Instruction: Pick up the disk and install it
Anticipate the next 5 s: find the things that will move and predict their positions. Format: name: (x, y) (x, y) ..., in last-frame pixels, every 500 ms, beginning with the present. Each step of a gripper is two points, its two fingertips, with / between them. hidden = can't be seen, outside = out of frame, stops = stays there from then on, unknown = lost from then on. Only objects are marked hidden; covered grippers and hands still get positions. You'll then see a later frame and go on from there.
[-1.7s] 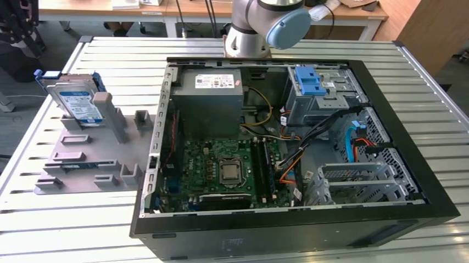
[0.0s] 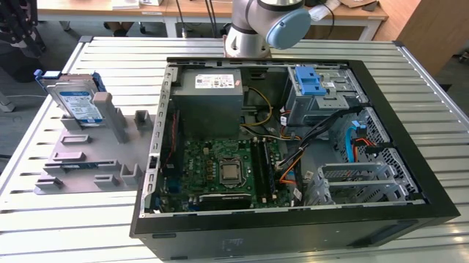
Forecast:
gripper: (36, 55)/(35, 55) (36, 55)/(35, 55) (36, 55)/(35, 55) (36, 55)/(35, 55) (35, 55)/(35, 56) (36, 56)/(35, 56) (37, 55)/(34, 57) (42, 53)/(32, 64) (46, 54)/(31, 70) (49, 57)/(33, 75) (49, 57)/(34, 76)

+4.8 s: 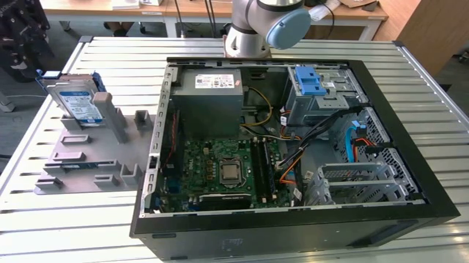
gripper: (49, 57)/(34, 76) (49, 58)/(35, 76) (52, 60)/(38, 79) (55, 62)/(42, 79) (56, 65)/(42, 83) (58, 68)/(45, 86) (58, 68)/(45, 86) (58, 72)/(47, 87) (60, 74)/(49, 89) (61, 76)/(51, 91) (62, 77)/(52, 92)

